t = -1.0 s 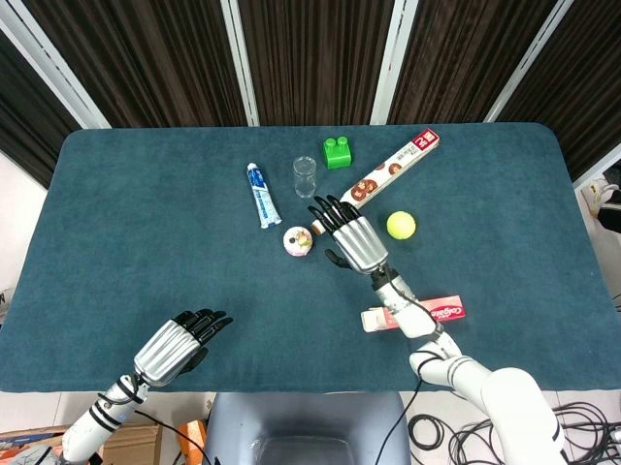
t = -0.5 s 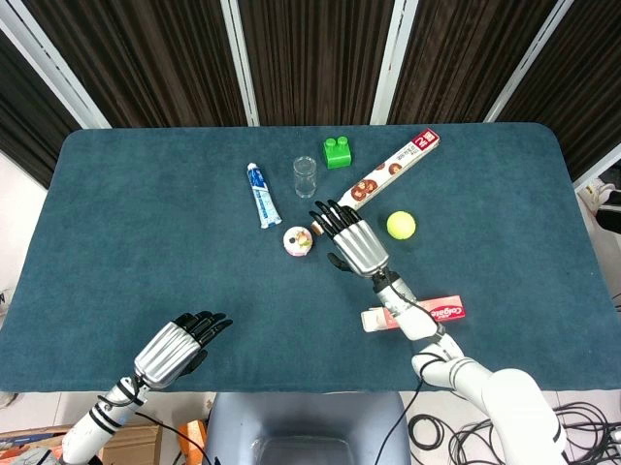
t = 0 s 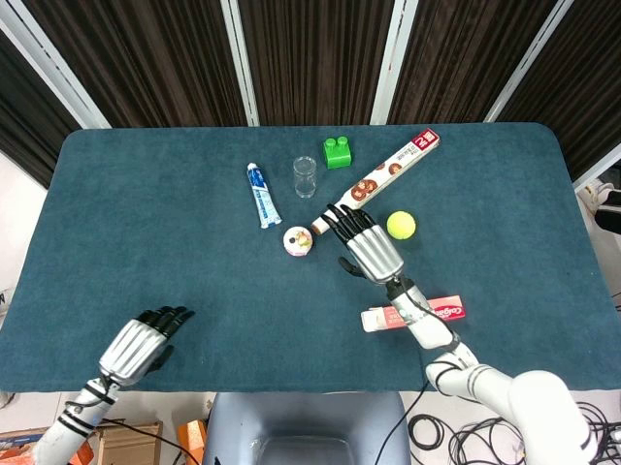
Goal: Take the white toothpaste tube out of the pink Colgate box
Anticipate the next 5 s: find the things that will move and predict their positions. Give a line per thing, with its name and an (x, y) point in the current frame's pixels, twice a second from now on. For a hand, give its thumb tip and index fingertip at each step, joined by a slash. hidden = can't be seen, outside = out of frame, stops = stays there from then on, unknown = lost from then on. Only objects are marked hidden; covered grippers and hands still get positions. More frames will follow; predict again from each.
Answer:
pink Colgate box: (413, 314) (413, 314) (413, 314) (413, 313) (409, 307) (408, 294) (412, 295) (435, 285) (448, 285) (439, 337) (450, 333)
left robot hand: (172, 347)/(194, 312) (127, 331)/(141, 292) (119, 335)/(132, 295) (122, 337)/(137, 298) (124, 337)/(140, 299) (128, 339)/(144, 300) (132, 340)/(148, 302) (134, 342)/(151, 304) stops
right robot hand: (341, 259)/(321, 215) (392, 293)/(374, 247) (440, 322)/(424, 276) (439, 326)/(424, 286) (432, 319)/(423, 287) (433, 308)/(425, 276) (428, 306)/(418, 288) (447, 297)/(438, 280) (482, 301)/(472, 266) (462, 354)/(456, 319) (479, 346)/(462, 297)

